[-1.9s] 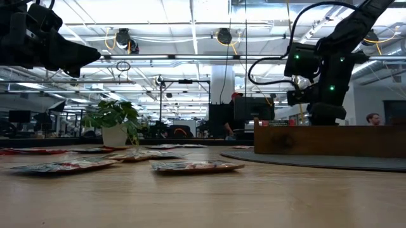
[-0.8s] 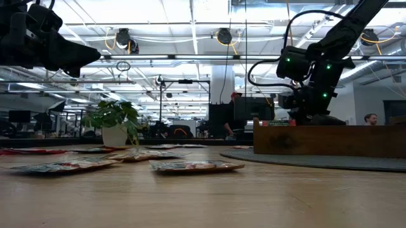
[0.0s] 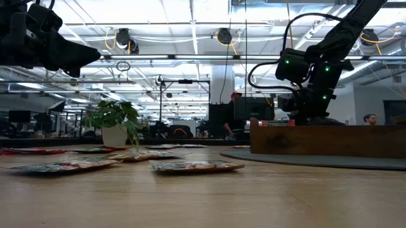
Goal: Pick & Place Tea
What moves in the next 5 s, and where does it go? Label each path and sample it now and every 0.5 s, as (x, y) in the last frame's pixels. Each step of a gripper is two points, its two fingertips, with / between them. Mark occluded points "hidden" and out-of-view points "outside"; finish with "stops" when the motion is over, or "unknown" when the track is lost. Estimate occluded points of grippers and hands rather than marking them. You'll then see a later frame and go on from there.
red tea packet: hidden hidden hidden hidden hidden hidden hidden hidden (270, 101) (267, 80) (267, 83)
robot's right gripper: (298, 148)/(293, 144) (296, 146)/(295, 145) (286, 130)/(286, 130) (274, 122)/(277, 123) (278, 141)/(280, 139) (280, 150)/(281, 149) (281, 148)/(281, 147) (280, 146)/(280, 146) (271, 114)/(271, 114) (262, 70)/(262, 70) (273, 85)/(273, 85)

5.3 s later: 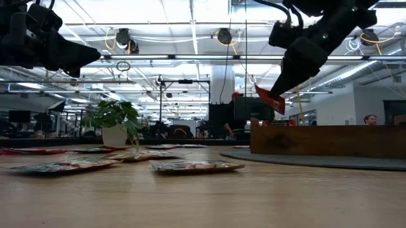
red tea packet: (270, 99) (274, 110) (276, 112) (268, 117) hidden hidden hidden hidden hidden hidden hidden
robot's right gripper: (269, 97)/(269, 97) (273, 109)/(273, 109) (274, 110)/(274, 110) (278, 113)/(277, 113) (275, 107)/(272, 106) (260, 90)/(260, 92) (246, 91)/(249, 93) (243, 124)/(246, 125) (245, 140)/(249, 142) (249, 140)/(253, 142) (256, 142)/(260, 144)

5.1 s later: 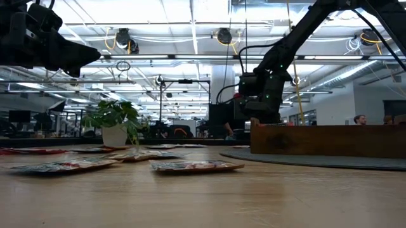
red tea packet: (244, 147) (244, 147) (244, 147) (243, 147) (241, 147) (240, 146) (239, 146) (237, 146) stops
wooden tea box: (336, 139) (336, 139) (336, 139) (335, 139) (334, 139) (334, 139) (331, 139) (326, 139) (321, 139) stops
round gray placemat: (332, 159) (332, 159) (332, 159) (332, 159) (331, 159) (330, 158) (328, 158) (324, 158) (319, 157) stops
robot's right gripper: (258, 144)/(262, 146) (254, 143)/(259, 147) (255, 143)/(259, 147) (246, 138)/(250, 143) (248, 141)/(246, 138) (235, 138)/(230, 132) (236, 146)/(231, 140) (243, 145)/(238, 138) (250, 146)/(245, 139) (244, 144)/(245, 142) (234, 133)/(242, 135)

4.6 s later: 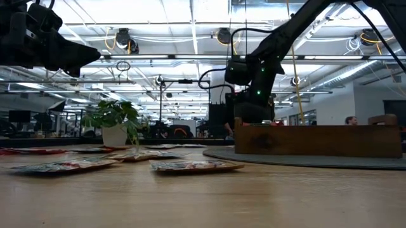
robot's right gripper: (243, 141)/(244, 140) (232, 132)/(240, 135) (235, 146)/(243, 148) (239, 148)/(241, 149) (233, 133)/(234, 134) (210, 117)/(219, 124) (222, 139)/(232, 142) (230, 150)/(239, 151) (235, 149)/(241, 149) (223, 135)/(235, 138) (234, 147)/(245, 146)

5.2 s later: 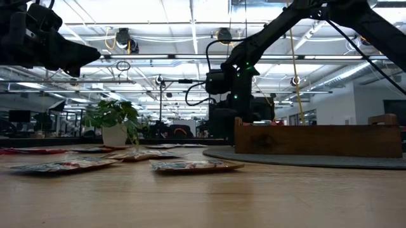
red tea packet: (239, 146) (241, 146) hidden hidden hidden (251, 96) (252, 98) (266, 118) (254, 117) (253, 120) (253, 120)
robot's right gripper: (236, 148)/(246, 146) (251, 162)/(258, 158) (252, 160)/(255, 159) (252, 156)/(253, 156) (243, 112)/(243, 112) (267, 97)/(267, 97) (258, 98)/(258, 98) (274, 123)/(274, 123) (268, 121)/(263, 118) (271, 121)/(259, 113) (247, 93)/(242, 88)

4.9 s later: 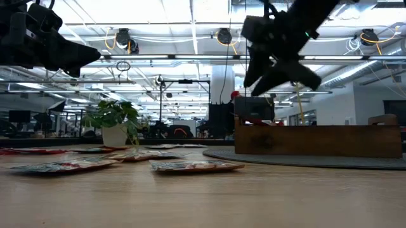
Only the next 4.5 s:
wooden tea box: (318, 139) (318, 139) (318, 139) (318, 139) (318, 139) (317, 139) (311, 139) stops
robot's right gripper: (250, 95)/(244, 87) (258, 119)/(251, 116) (251, 118)/(246, 114) (254, 112)/(248, 109) (263, 118)/(263, 118) (267, 122)/(267, 122) (259, 129)/(259, 129) (260, 128)/(260, 128) (253, 120)/(253, 120) (253, 126)/(253, 126)

